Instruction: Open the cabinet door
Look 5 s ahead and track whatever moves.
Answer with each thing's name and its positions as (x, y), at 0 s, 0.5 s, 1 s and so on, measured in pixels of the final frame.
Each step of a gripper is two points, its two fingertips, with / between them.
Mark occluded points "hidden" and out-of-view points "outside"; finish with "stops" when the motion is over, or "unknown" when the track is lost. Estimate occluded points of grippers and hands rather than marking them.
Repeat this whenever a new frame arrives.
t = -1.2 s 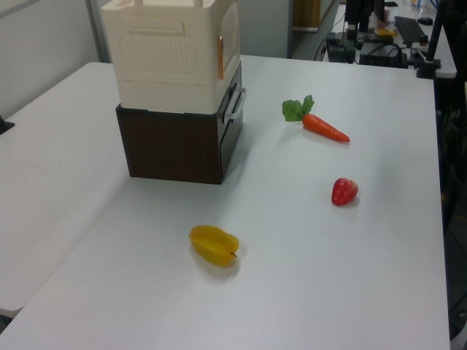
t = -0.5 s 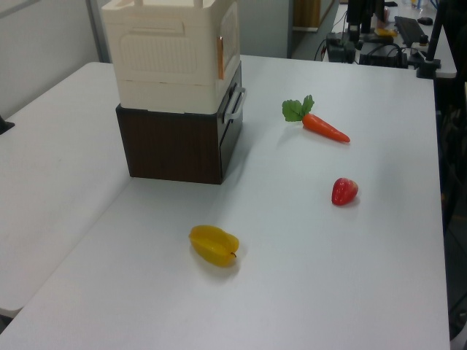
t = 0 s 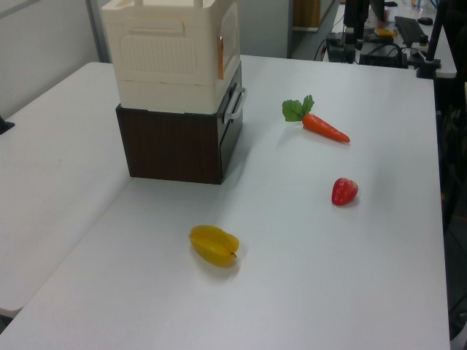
gripper: (362, 39)/(353, 44) (341, 39)/(332, 43) (315, 28)/(307, 32) (301, 14)/(293, 18) (273, 24)/(266, 30) (262, 24)/(254, 32) (254, 30)/(245, 39) (248, 38)/(240, 47) (233, 46)/(226, 55) (226, 53)/(221, 60) (222, 57)/(221, 59)

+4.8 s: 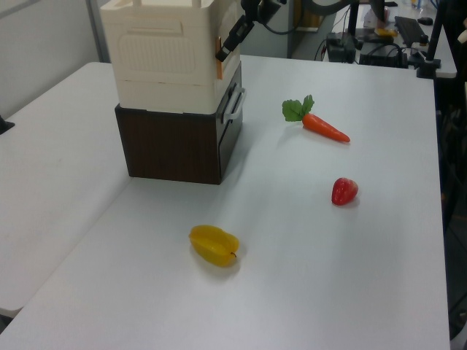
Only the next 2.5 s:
cream cabinet door with copper handle: (227, 43) (230, 43) (244, 43) (253, 42) (258, 41) (260, 41)
gripper: (222, 57)/(221, 59) (226, 58)/(224, 60) (258, 57)/(257, 59) (317, 58)/(314, 67) (351, 39)/(344, 53) (358, 38)/(349, 52)

